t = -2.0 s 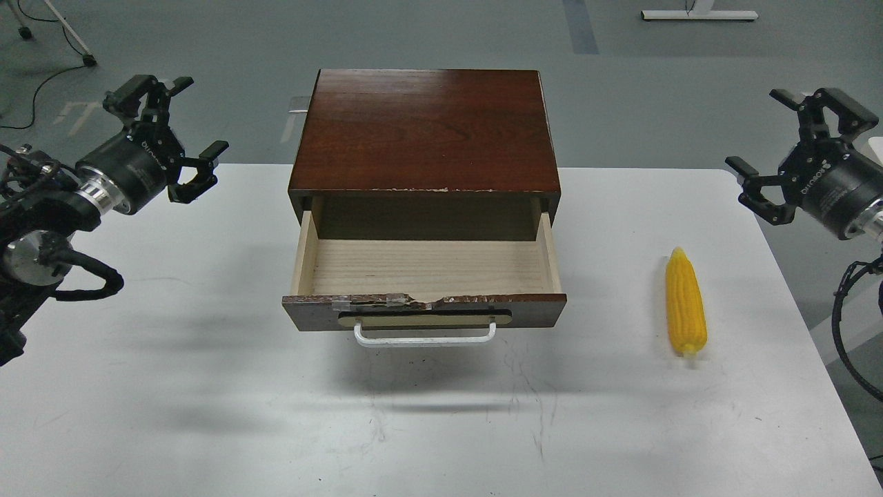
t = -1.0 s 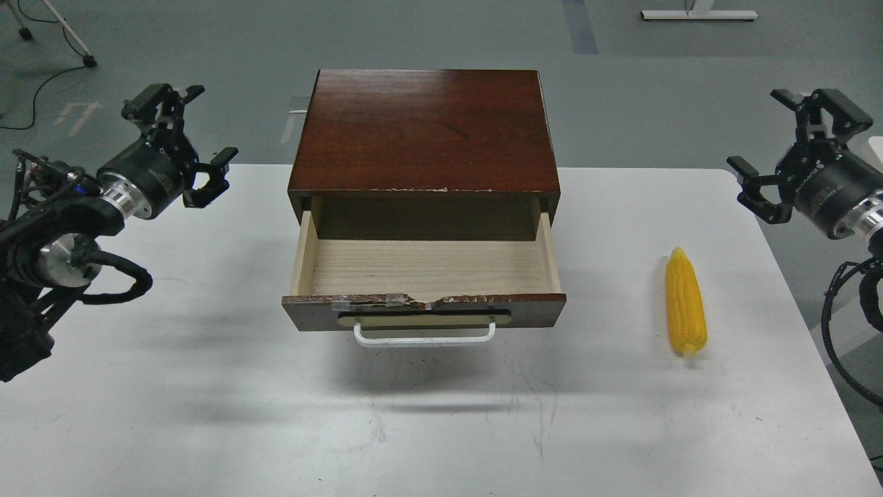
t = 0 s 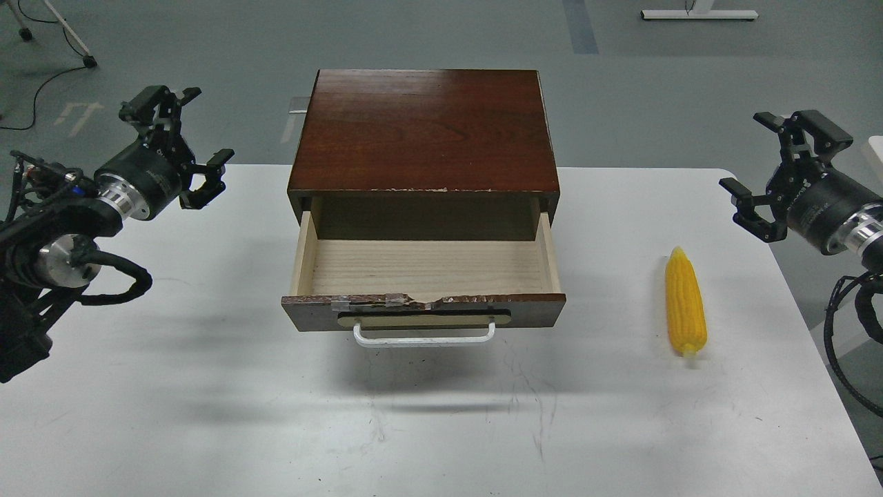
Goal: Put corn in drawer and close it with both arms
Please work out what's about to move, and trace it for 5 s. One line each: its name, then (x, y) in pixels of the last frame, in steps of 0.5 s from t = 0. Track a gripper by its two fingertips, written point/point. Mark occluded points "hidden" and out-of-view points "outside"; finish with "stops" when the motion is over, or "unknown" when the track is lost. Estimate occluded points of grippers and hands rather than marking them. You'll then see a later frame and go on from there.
yellow corn cob: (686, 302) (686, 302) (687, 303) (679, 296) (570, 211) (456, 172) (419, 221) (429, 254) stops
robot's left gripper: (187, 85)/(221, 141) (196, 87)/(230, 143) (201, 90)/(235, 146) (190, 90)/(224, 146) (186, 90)/(219, 145) (168, 85)/(202, 142) (136, 83)/(173, 140) (134, 85)/(170, 142) (138, 80)/(173, 137) (192, 41)/(175, 52) (300, 218)/(300, 218)
robot's right gripper: (758, 118)/(726, 176) (714, 199)/(741, 230) (660, 275)/(697, 289) (677, 300)/(677, 300) (627, 121)/(627, 121) (474, 192)/(476, 169) (435, 261)/(439, 192) (388, 131)/(421, 78) outside/(661, 46) (749, 95)/(713, 153) (748, 131)/(716, 187)

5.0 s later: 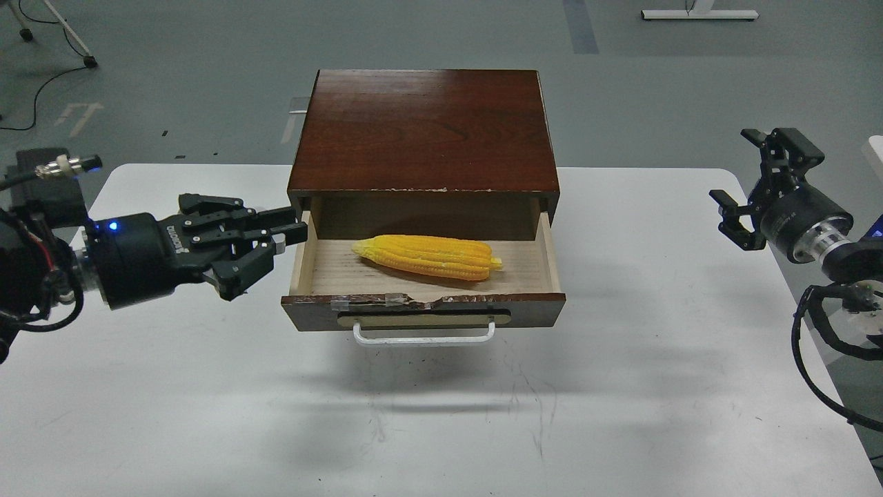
yellow corn cob: (429, 257) (429, 257) (429, 257) (429, 257) (429, 257) (429, 257) (429, 257) (428, 255) (428, 238) (428, 220) (428, 203)
wooden drawer with white handle: (424, 269) (424, 269) (424, 269) (424, 269) (424, 269) (424, 269) (424, 269) (424, 268) (424, 249) (424, 232) (424, 216)
robot's left gripper: (305, 227)/(305, 227) (313, 282)/(313, 282) (318, 200)/(318, 200) (330, 305)/(330, 305) (360, 370)/(357, 370) (388, 365)/(386, 365) (403, 356)/(401, 357) (404, 343)/(401, 345) (413, 323)/(410, 325) (420, 297)/(416, 299) (430, 274)/(426, 276)
robot's right gripper: (748, 136)/(717, 190) (757, 151)/(731, 204) (738, 170)/(719, 221) (738, 192)/(723, 241) (732, 194)/(720, 244) (736, 192)/(723, 241) (736, 193)/(723, 243) (735, 195)/(723, 244) (740, 198)/(728, 247) (746, 197)/(734, 246) (749, 192)/(738, 241)

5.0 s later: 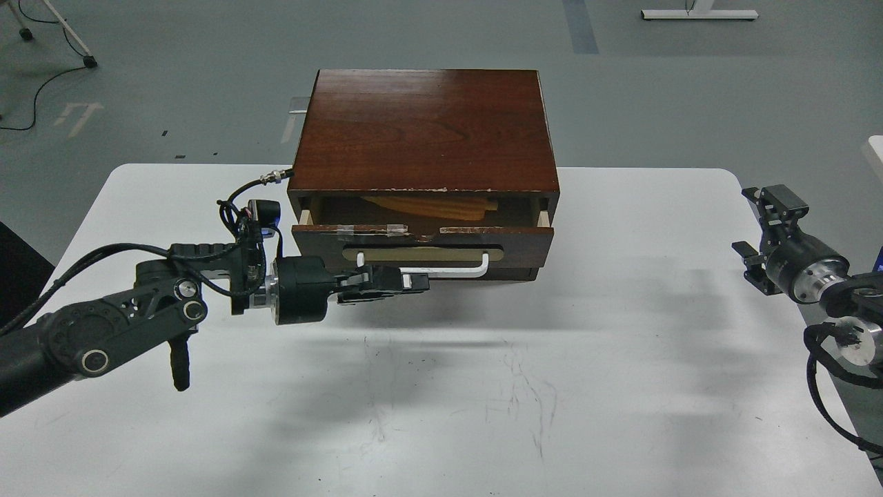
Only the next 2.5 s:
wooden drawer with white handle: (424, 215) (424, 200) (424, 195) stops
robot's left gripper: (430, 273)/(426, 275) (442, 248)/(436, 252) (445, 239)/(437, 244) (444, 237)/(434, 243) (448, 247)/(426, 264) (296, 16)/(314, 75)
robot's right gripper: (749, 192)/(738, 241) (749, 191)/(738, 241) (749, 194)/(738, 243) (750, 193)/(738, 242) (750, 193)/(738, 243) (750, 129)/(727, 181)

